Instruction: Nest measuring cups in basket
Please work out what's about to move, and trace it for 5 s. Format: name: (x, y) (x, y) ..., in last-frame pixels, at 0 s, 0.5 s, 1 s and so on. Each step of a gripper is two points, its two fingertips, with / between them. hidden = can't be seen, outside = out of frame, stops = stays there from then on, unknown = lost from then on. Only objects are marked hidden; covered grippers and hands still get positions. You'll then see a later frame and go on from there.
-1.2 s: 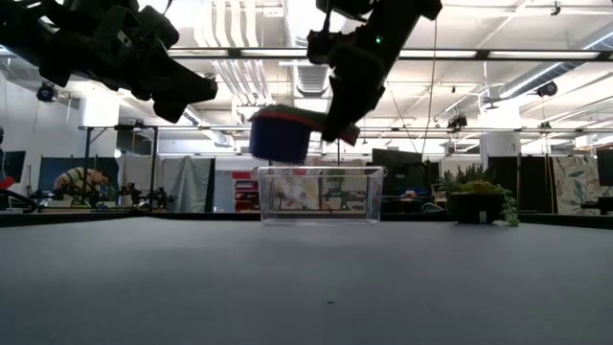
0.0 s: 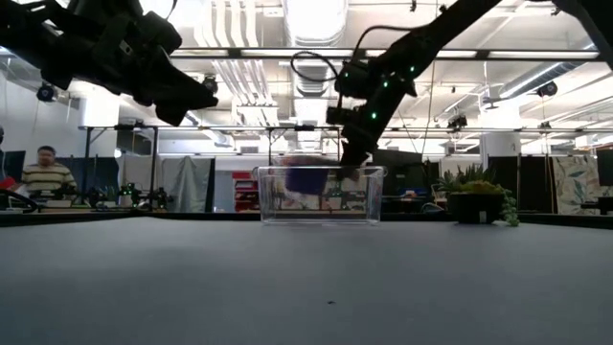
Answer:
stack of colorful measuring cups: (313, 175) (315, 194) (315, 200) stops
robot's left gripper: (216, 103)/(212, 97) (216, 99)/(212, 93) (215, 101)/(211, 95) (200, 80)/(195, 73) (168, 50)/(163, 42) (165, 78)/(159, 69) (152, 35)/(146, 26) (150, 55)/(143, 48) (147, 78)/(146, 76) stops
robot's right gripper: (341, 175)/(342, 175) (341, 194)/(343, 192) (337, 182)/(339, 180) (353, 151)/(354, 152) (382, 105)/(383, 107) (431, 99)/(431, 100) (466, 79)/(466, 80) (467, 95)/(466, 96) (467, 112)/(467, 113) (467, 119)/(467, 119) (467, 122)/(467, 122)

